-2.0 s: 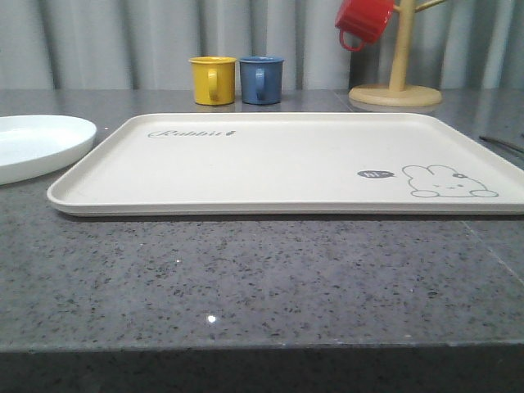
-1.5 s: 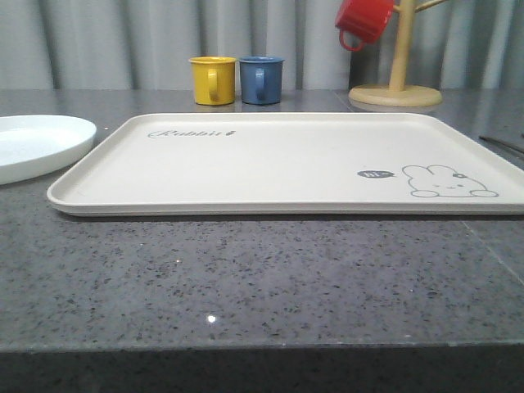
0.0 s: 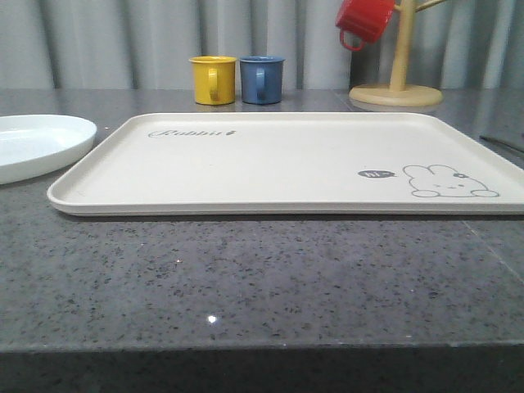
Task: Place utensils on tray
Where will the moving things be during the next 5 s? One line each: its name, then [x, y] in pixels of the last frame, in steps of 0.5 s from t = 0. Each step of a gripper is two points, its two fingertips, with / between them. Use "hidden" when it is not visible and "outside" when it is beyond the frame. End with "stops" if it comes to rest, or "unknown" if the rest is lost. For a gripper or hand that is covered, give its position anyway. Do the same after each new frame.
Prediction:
white plate: [2, 149] [2, 149] [2, 149] [2, 149] [2, 148] [2, 144] [138, 99] [193, 153] [196, 161] stops
robot's left gripper: outside outside outside outside outside outside [70, 59]/[71, 59] [132, 121]/[137, 120] [131, 75]/[161, 67] outside outside

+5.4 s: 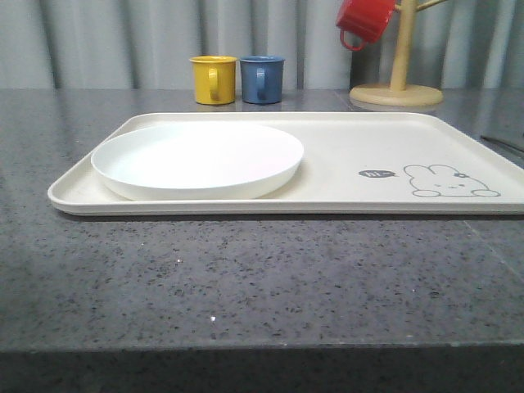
metal fork: [522, 152] [522, 152] [522, 152] [521, 152] [513, 125] [395, 128] [355, 154] [348, 159] stops
robot's right gripper: outside outside outside outside outside [378, 108]/[385, 108] [352, 138]/[359, 139] [338, 141]/[361, 144] [414, 44]/[451, 41] outside outside

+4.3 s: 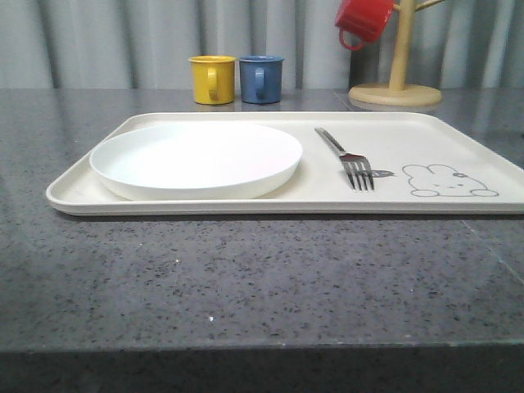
pair of metal chopsticks: hidden hidden hidden hidden [489, 102] [442, 128] [400, 153] [395, 159] stops
robot's right gripper: outside outside outside outside outside [437, 126]/[452, 129] [410, 156]/[426, 161] [471, 76]/[509, 78] outside outside outside

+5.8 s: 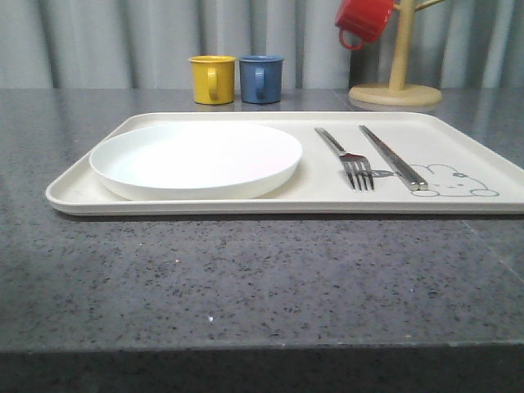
metal spoon: hidden [458, 138] [458, 150] [458, 158] stops
robot's right gripper: outside [471, 105]/[478, 106] [449, 148]/[459, 150] [456, 67]/[495, 70] outside outside outside outside stops

